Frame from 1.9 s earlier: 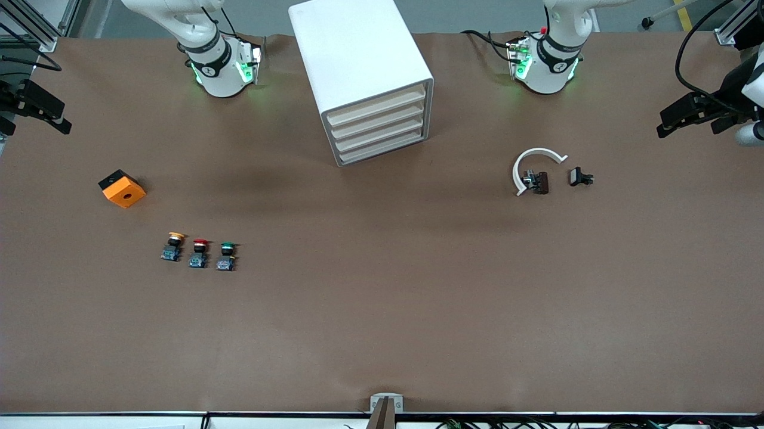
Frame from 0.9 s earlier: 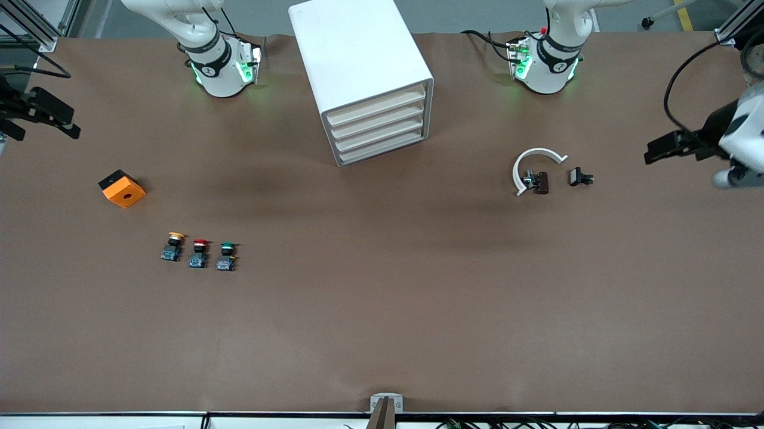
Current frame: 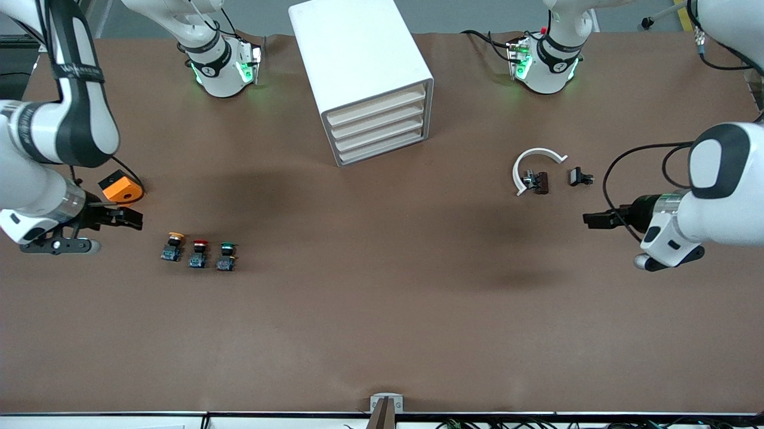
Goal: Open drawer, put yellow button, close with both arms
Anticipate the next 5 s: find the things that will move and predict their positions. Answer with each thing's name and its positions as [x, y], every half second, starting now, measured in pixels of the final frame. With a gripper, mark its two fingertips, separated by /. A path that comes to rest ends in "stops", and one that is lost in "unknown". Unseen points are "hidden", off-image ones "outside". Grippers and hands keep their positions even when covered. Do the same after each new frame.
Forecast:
yellow push button: [173, 247] [173, 247] [173, 247] [174, 247] [174, 247] [166, 242] [158, 238] [153, 225] [155, 196] [174, 164] [259, 132]
white drawer: [368, 77] [368, 77] [368, 77] [368, 77] [368, 77] [368, 77] [368, 77] [370, 84] [377, 102] [386, 125] [389, 132]
robot's left gripper: [586, 218]/[620, 210] [536, 236]/[564, 217] [483, 230]/[504, 204] [461, 206]/[471, 174] [425, 163]/[427, 132] [398, 142]/[395, 120] [390, 125]/[385, 108] [380, 108]/[376, 95] [380, 108]/[379, 106] [400, 152]/[399, 150] [405, 173]/[401, 160]
robot's right gripper: [98, 226]/[138, 226] [132, 236]/[165, 237] [143, 251]/[174, 252] [152, 255]/[182, 257] [161, 257]/[179, 258] [163, 256]/[176, 257] [150, 253]/[164, 254] [142, 239]/[157, 240] [138, 210]/[155, 212] [162, 177]/[180, 181] [248, 132]/[264, 141]

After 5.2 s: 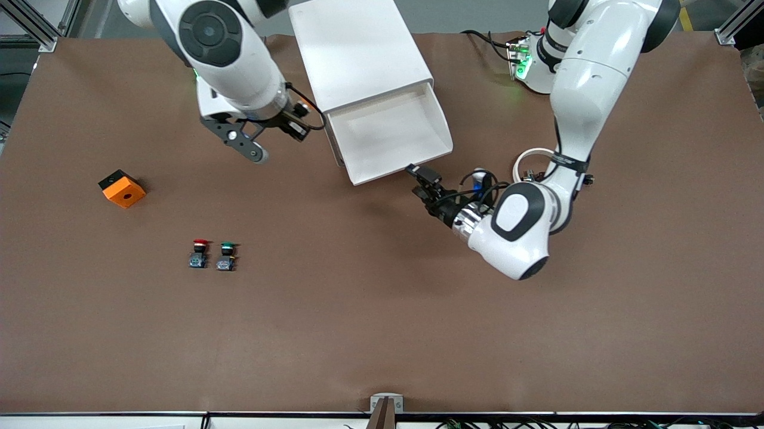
yellow push button: [296, 120] [363, 136] [383, 145] [389, 147] [388, 147] [387, 147] [385, 145] [380, 136] [373, 119] [368, 105] hidden
white drawer: [389, 132] [389, 132] [389, 132] [389, 132] [389, 132] [389, 132] [389, 131] [384, 121] [377, 104] [370, 83] [368, 77]
robot's left gripper: [412, 185]/[406, 167] [474, 228]/[465, 201] [514, 243]/[513, 208] [528, 243]/[541, 207] [511, 236]/[537, 207] [474, 220]/[504, 199] [428, 196]/[460, 182] [402, 174]/[434, 162] [380, 148]/[411, 136] [369, 126]/[400, 113] [370, 126]/[400, 113]
robot's right gripper: [279, 123]/[294, 134] [348, 135]/[358, 148] [369, 145]/[377, 159] [372, 144]/[380, 157] [369, 138]/[384, 161] [358, 120]/[378, 152] [255, 82]/[290, 110] [144, 100]/[192, 111] [95, 110]/[142, 115] [74, 117]/[119, 119] [70, 113]/[114, 113]

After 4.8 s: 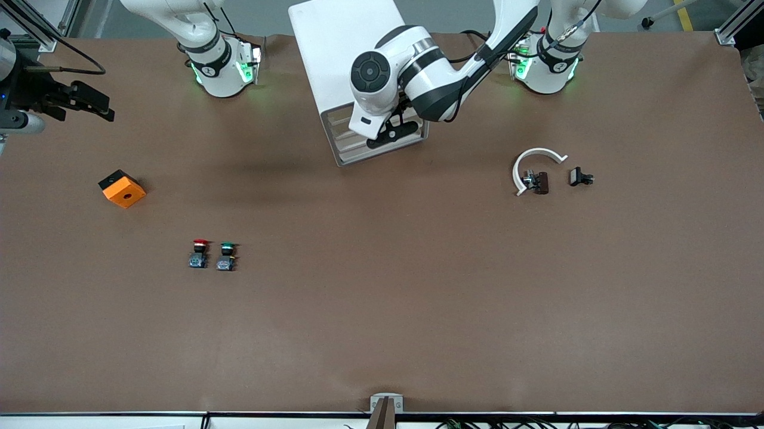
robot's left gripper: [368, 122]/[399, 110] [398, 168]/[428, 151] [467, 228]/[496, 205] [570, 238]/[609, 220] [629, 214]/[674, 198] [658, 180]/[707, 169] [640, 134]/[689, 127] [633, 127]/[682, 121] [637, 135]/[686, 129] stops
robot's right gripper: [67, 116]/[112, 117] [60, 109]/[105, 106] [39, 106]/[87, 105] [31, 104]/[79, 104] [28, 102]/[77, 102] [30, 104]/[79, 104] [32, 109]/[81, 109] [32, 112]/[81, 112] [29, 111]/[78, 111] stops

